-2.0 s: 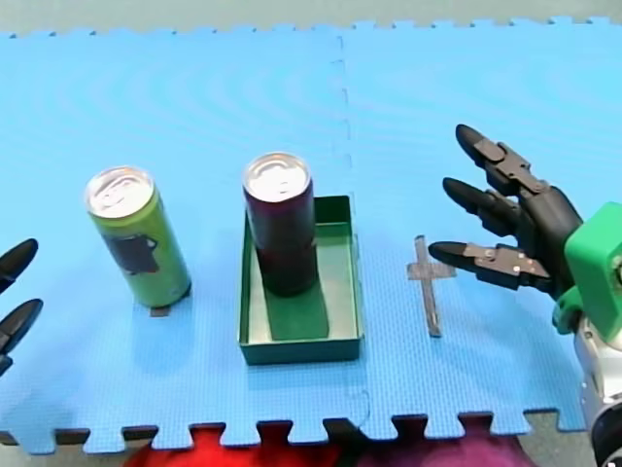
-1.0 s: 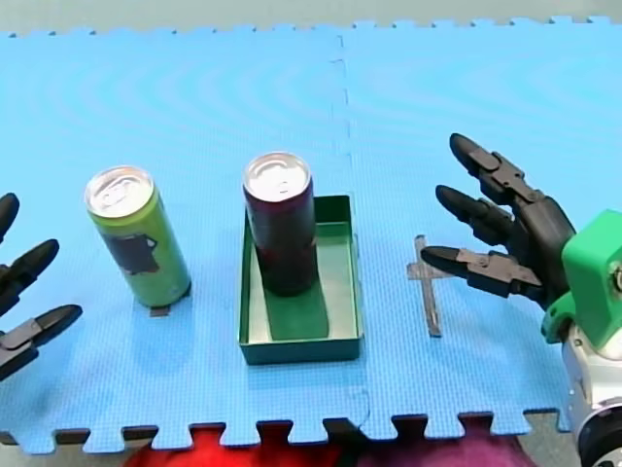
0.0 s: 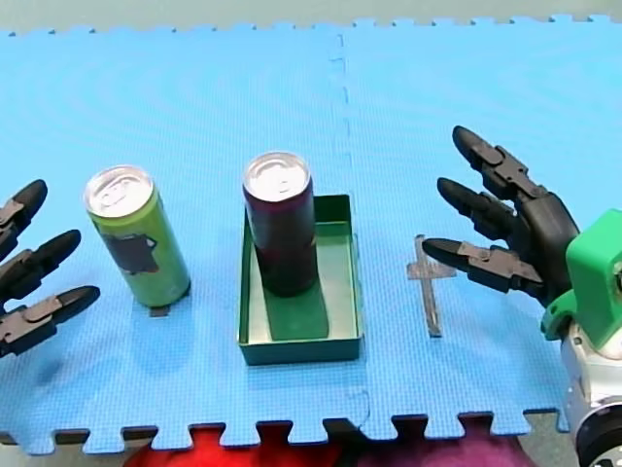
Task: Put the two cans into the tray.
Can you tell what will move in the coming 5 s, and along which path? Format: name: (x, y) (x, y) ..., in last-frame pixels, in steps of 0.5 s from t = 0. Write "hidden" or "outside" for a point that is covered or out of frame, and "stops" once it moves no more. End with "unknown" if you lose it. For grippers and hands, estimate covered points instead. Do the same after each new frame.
robot's left hand: (82, 253) (98, 242) (106, 235) (112, 231) (112, 231) (120, 239) (126, 244) (127, 245) (128, 242) (135, 236) (140, 232)
robot's right hand: (434, 213) (435, 210) (436, 208) (438, 203) (440, 199) (440, 198) (442, 196) stops

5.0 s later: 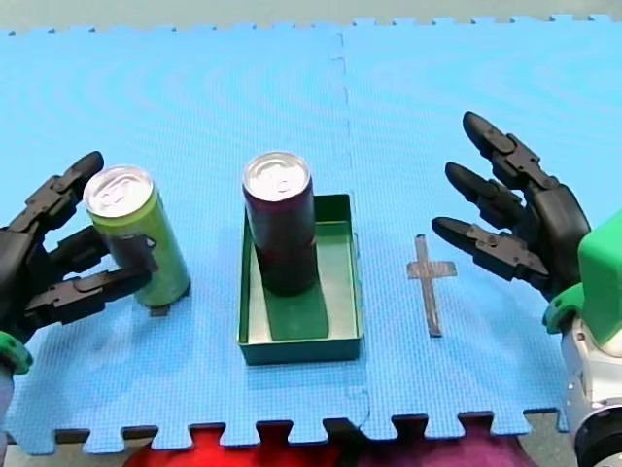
green can: (141, 239) (141, 239) (143, 236) (144, 237) (147, 241) (150, 245) (152, 247) (152, 245) (155, 242) (157, 241) (155, 233)
robot's left hand: (140, 232) (145, 227) (153, 221) (157, 225) (162, 235) (164, 239) (166, 240) (166, 241) (169, 236) (172, 231) (164, 219)
robot's right hand: (445, 194) (448, 193) (452, 193) (453, 192) (455, 191) (456, 191) (455, 191) (456, 192) (460, 188) (462, 186) (464, 184)

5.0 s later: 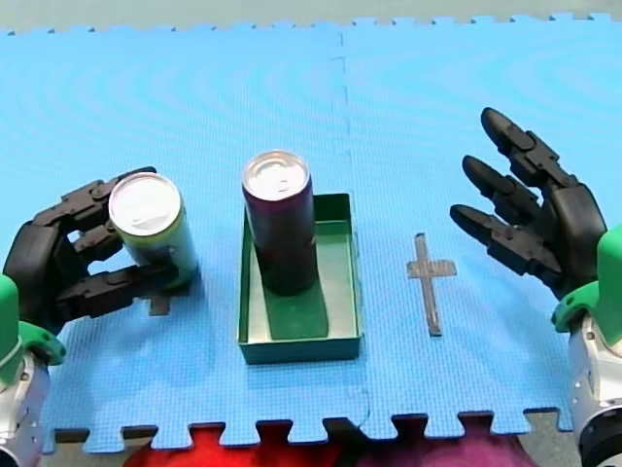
green can: (155, 233) (154, 231) (149, 229) (145, 221) (148, 226) (147, 232) (149, 228) (156, 228) (180, 228) (193, 229) (208, 230)
robot's left hand: (164, 219) (161, 217) (155, 213) (151, 205) (153, 210) (155, 216) (159, 211) (167, 212) (193, 212) (208, 216) (218, 217)
robot's right hand: (464, 184) (465, 183) (464, 184) (463, 189) (458, 197) (457, 204) stops

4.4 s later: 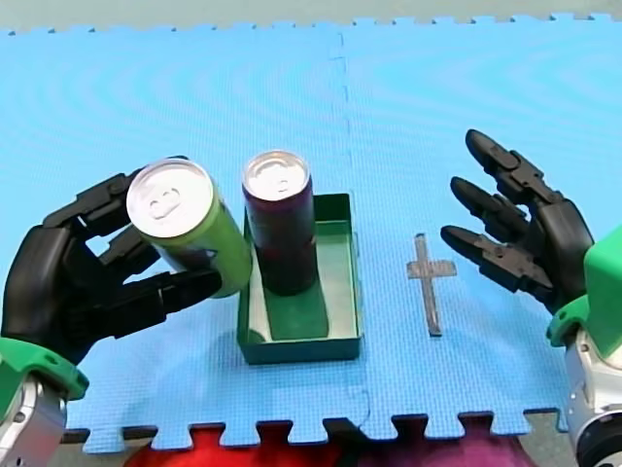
green can: (190, 229) (205, 229) (221, 230) (235, 231) (241, 232) (240, 229) (246, 230) (260, 236) (271, 241) (278, 246) (279, 251)
dark purple can: (282, 226) (283, 225) (283, 225) (286, 224) (288, 223) (288, 222) (289, 222) (297, 222) (302, 221) stops
robot's left hand: (204, 214) (214, 215) (229, 217) (249, 216) (255, 217) (252, 212) (257, 212) (271, 216) (285, 224) (294, 232) (291, 234)
robot's right hand: (453, 205) (453, 203) (452, 203) (456, 198) (457, 195) stops

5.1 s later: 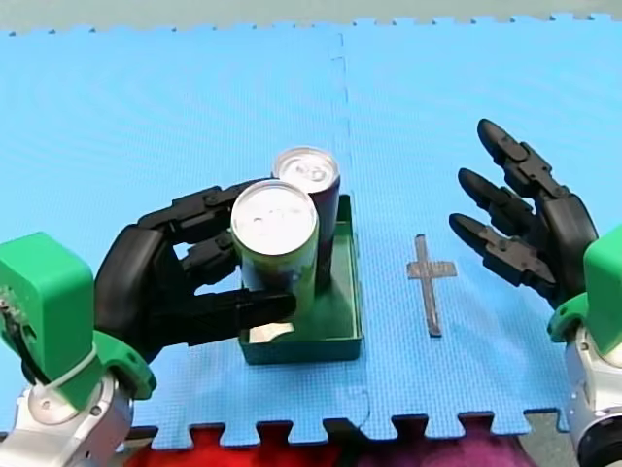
green can: (276, 252) (271, 251) (266, 249) (260, 257) (258, 265) (258, 270) (258, 268) (260, 270) stops
robot's left hand: (288, 234) (281, 232) (280, 230) (270, 241) (269, 254) (267, 252) (268, 251) stops

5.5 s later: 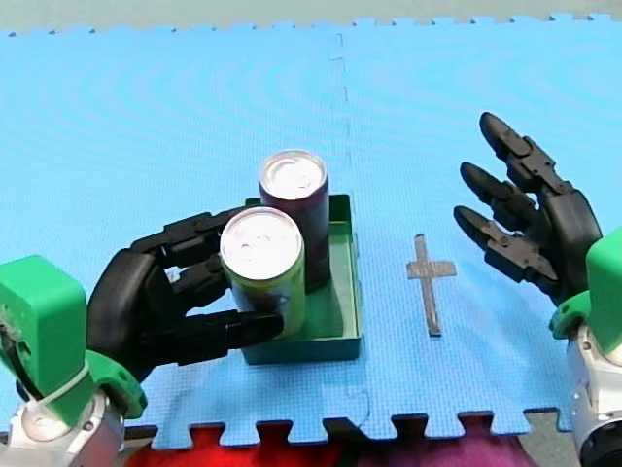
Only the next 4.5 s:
green can: (265, 273) (264, 276) (263, 278) (263, 281) (264, 286) (263, 288) (263, 289) (258, 285) (257, 282) (255, 277)
robot's left hand: (274, 256) (273, 260) (272, 263) (265, 266) (264, 269) (264, 272) (263, 274) (254, 269) (252, 268) (245, 263)
robot's right hand: (465, 186) (465, 188) (465, 188) (464, 189) (462, 193) (462, 197) (461, 198) (460, 199) (459, 202) (455, 203)

